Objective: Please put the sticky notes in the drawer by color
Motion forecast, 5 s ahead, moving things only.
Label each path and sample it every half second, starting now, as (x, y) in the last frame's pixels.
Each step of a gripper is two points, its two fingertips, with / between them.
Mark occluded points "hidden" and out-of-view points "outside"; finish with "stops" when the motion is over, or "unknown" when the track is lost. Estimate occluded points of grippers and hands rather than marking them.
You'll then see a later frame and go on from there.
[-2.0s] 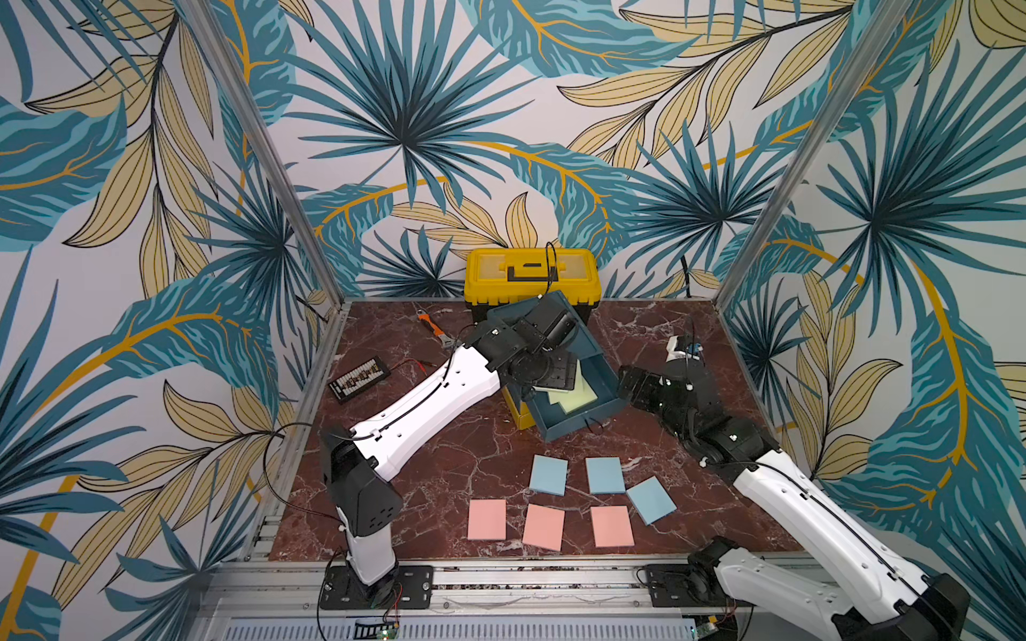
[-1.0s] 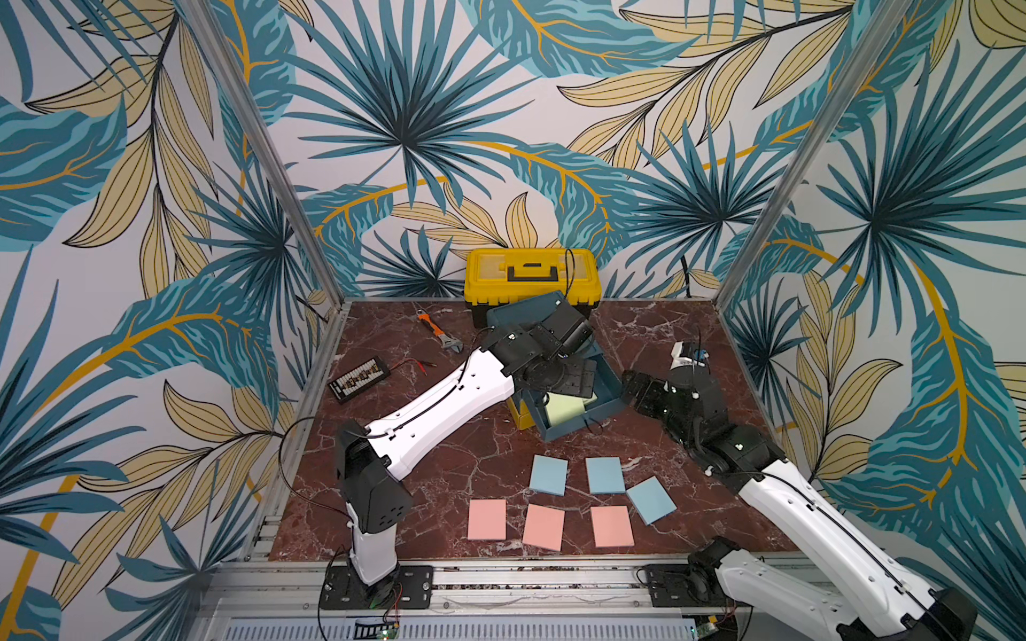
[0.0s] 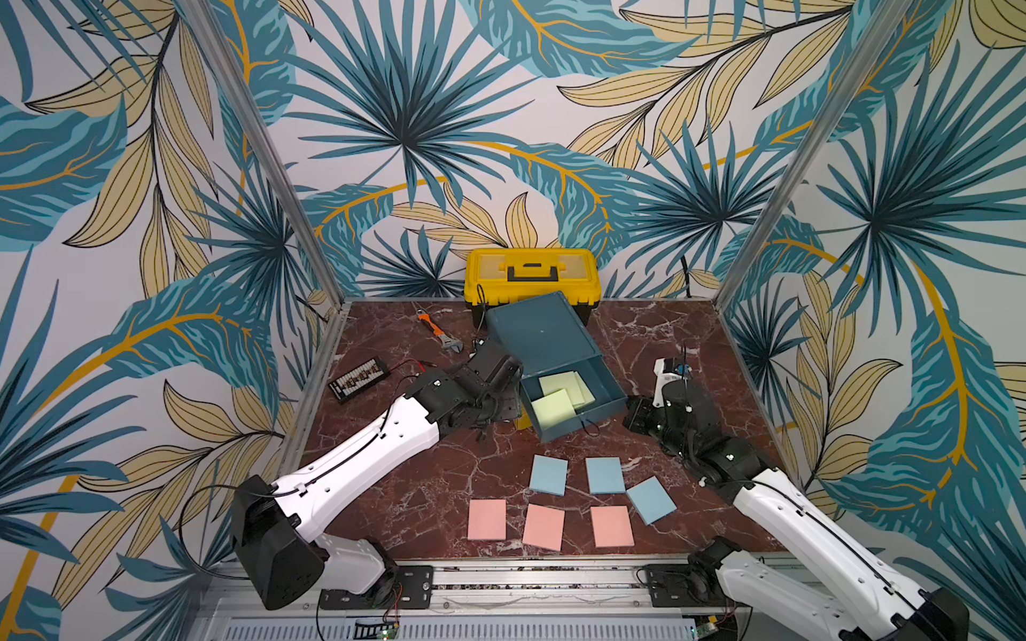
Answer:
teal drawer: (572, 397) (556, 404) (555, 404) (543, 407) (534, 410) (534, 410) (534, 400) (534, 388) (534, 376) (533, 364) (532, 356)
yellow sticky note pad: (553, 409) (532, 412) (531, 411) (519, 412) (510, 413) (510, 413) (510, 404) (511, 391) (511, 379) hidden hidden
stack of yellow sticky note pads: (567, 391) (553, 397) (552, 397) (542, 401) (535, 404) (535, 404) (535, 395) (535, 384) (535, 372) hidden hidden
left gripper: (507, 423)/(521, 409) (497, 421)/(507, 407) (482, 411)/(492, 395) (478, 409)/(487, 393) (475, 410)/(483, 394) (468, 413)/(477, 397) (464, 414)/(474, 399) (462, 415)/(471, 400) stops
right gripper: (624, 418)/(628, 401) (604, 415)/(608, 397) (612, 422)/(613, 409) (599, 426)/(599, 416) (582, 437)/(582, 428) (566, 460)/(566, 453) (555, 451)/(556, 444) (546, 433)/(547, 426) (537, 415)/(539, 407) (533, 405)/(536, 397) (532, 396)/(535, 388)

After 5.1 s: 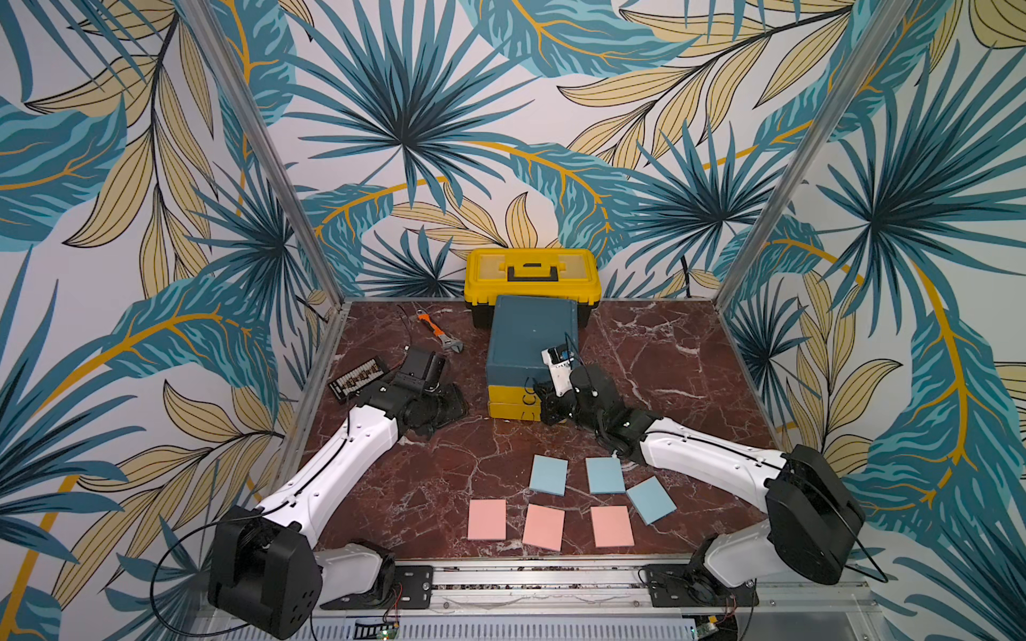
right gripper: (532, 394)/(535, 386) (537, 393)/(540, 385) (536, 395)/(540, 387) (536, 397)/(540, 389) (533, 404)/(539, 397) (531, 403)/(537, 398) (529, 396)/(536, 392) (528, 393)/(534, 390) (528, 393)/(534, 390) (529, 399)/(534, 397) (529, 412)/(534, 410)

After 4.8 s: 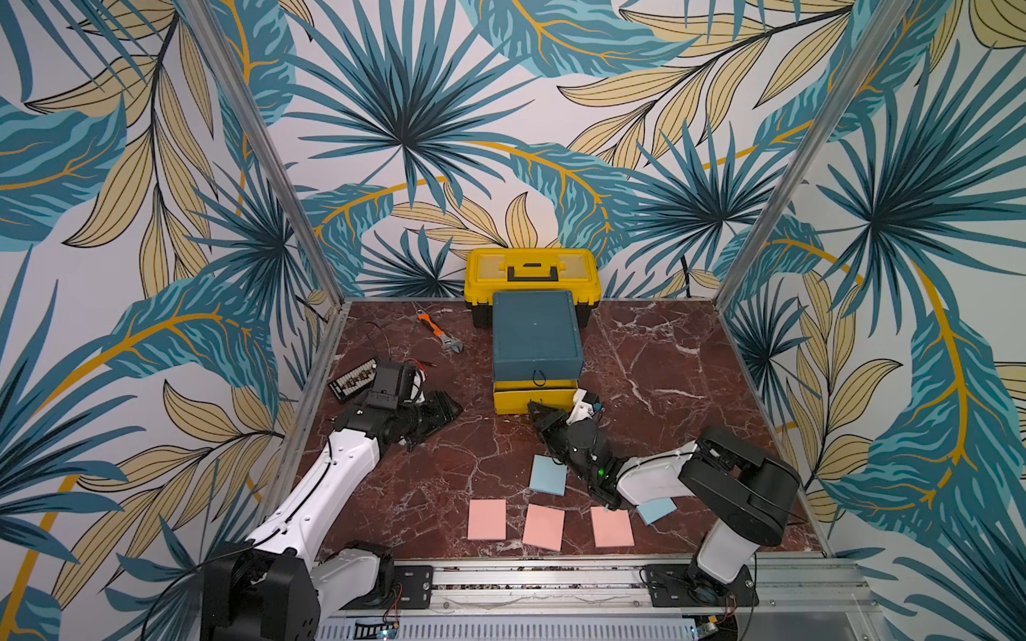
yellow drawer: (535, 385) (535, 394) (535, 401) (535, 407) stops
left gripper: (454, 418)/(460, 404) (452, 415)/(459, 401) (452, 415)/(459, 401) (452, 415)/(459, 401) (452, 415)/(459, 401) (454, 415)/(460, 401) (454, 413)/(460, 399) (459, 409)/(465, 393) (466, 404)/(469, 388) (470, 399)/(472, 383) (471, 397)/(472, 381)
right gripper: (529, 405)/(534, 404) (529, 421)/(534, 420) (529, 430)/(534, 429) (529, 438)/(534, 436) (529, 440)/(534, 439) (527, 439)/(537, 436) (539, 452)/(550, 444) (598, 486)/(611, 468) (635, 500)/(651, 475) (640, 475)/(667, 496) (638, 460)/(669, 513)

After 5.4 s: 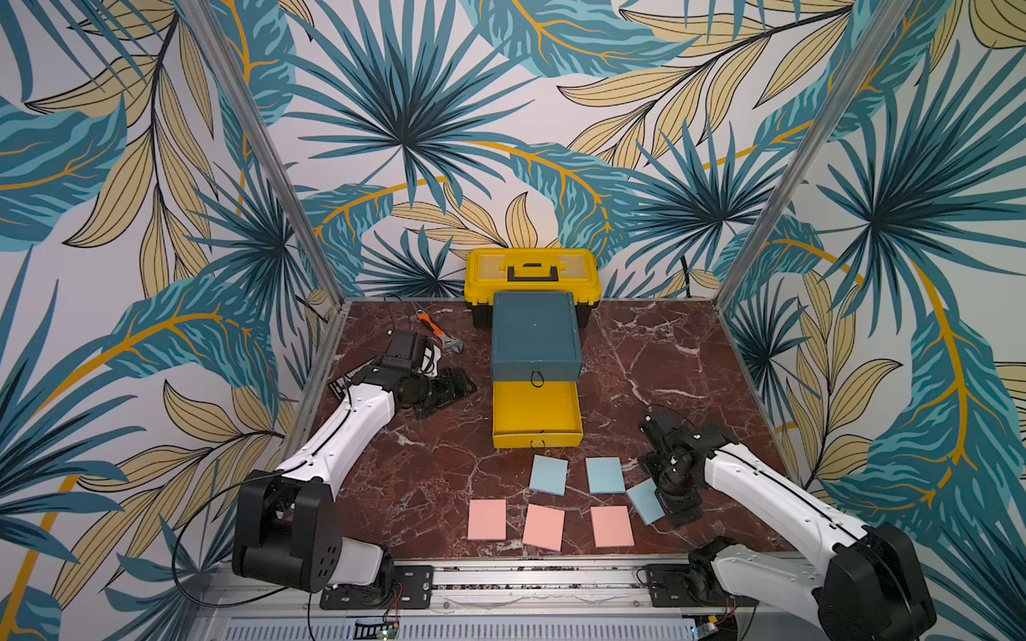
blue sticky note pad: (651, 500) (651, 500) (651, 500) (651, 500) (651, 490) (644, 439) (604, 413) (563, 387) (553, 397) (552, 402) (552, 406)
right gripper: (640, 463)/(667, 516) (635, 468)/(662, 524) (633, 468)/(661, 523) (634, 468)/(661, 519) (636, 464)/(661, 509) (633, 420)/(659, 465) (598, 392)/(612, 436) (562, 364)/(564, 406) (548, 373)/(549, 411) (543, 378)/(546, 414) (539, 380)/(541, 415)

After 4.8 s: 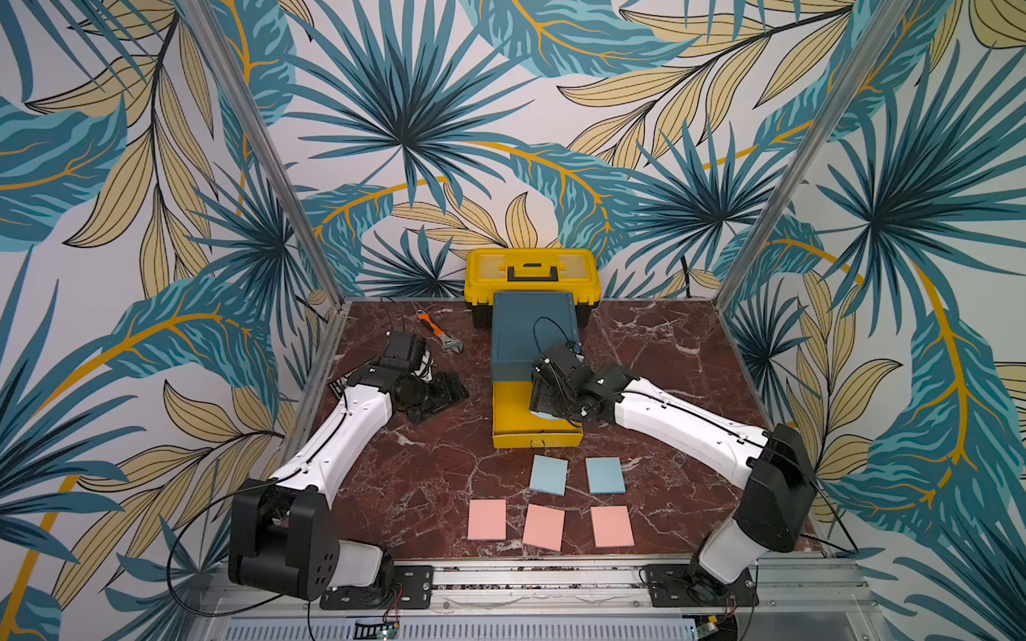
right gripper: (540, 380)/(543, 415) (535, 380)/(537, 415) (539, 381)/(542, 417) (558, 377)/(558, 409) (583, 421)/(584, 453) (592, 454)/(593, 486) (582, 462)/(583, 493) (582, 461)/(584, 492) (585, 460)/(585, 489) (587, 460)/(587, 487) (592, 455)/(593, 485)

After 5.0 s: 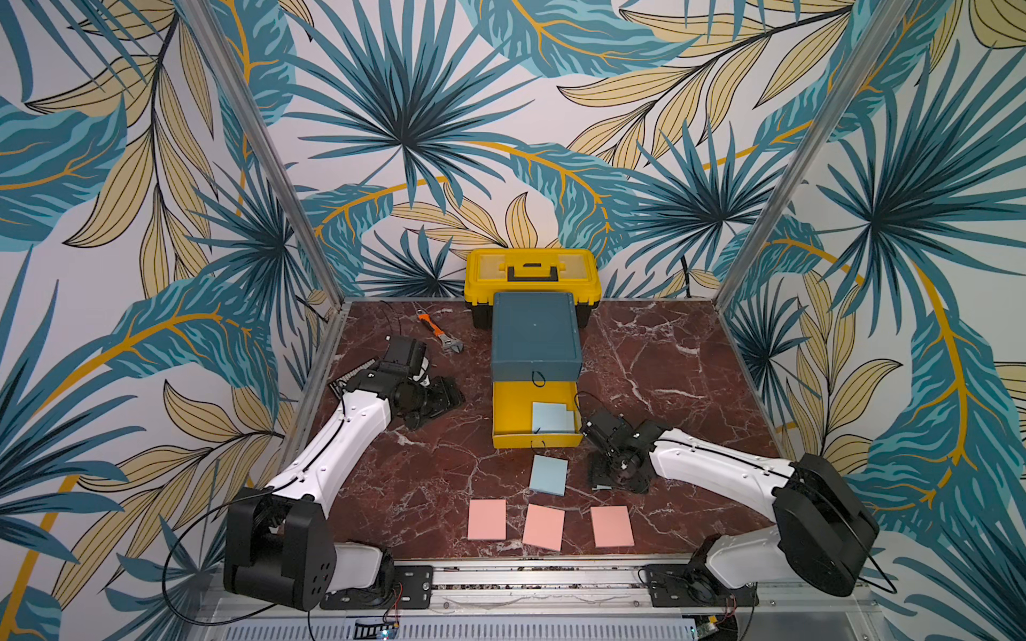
blue sticky note pad: (609, 473) (611, 441) (584, 427) (557, 412) (536, 406) (524, 411) (519, 415) (519, 415) (519, 415) (519, 418) (517, 431)
right gripper: (592, 457)/(593, 487) (593, 425)/(595, 457) (568, 411)/(569, 443) (544, 398)/(544, 430) (526, 390)/(526, 422) (518, 393)/(519, 424) (534, 397)/(535, 428) (549, 438)/(550, 472) (528, 463)/(530, 495) (516, 465)/(520, 496) (513, 466)/(519, 497)

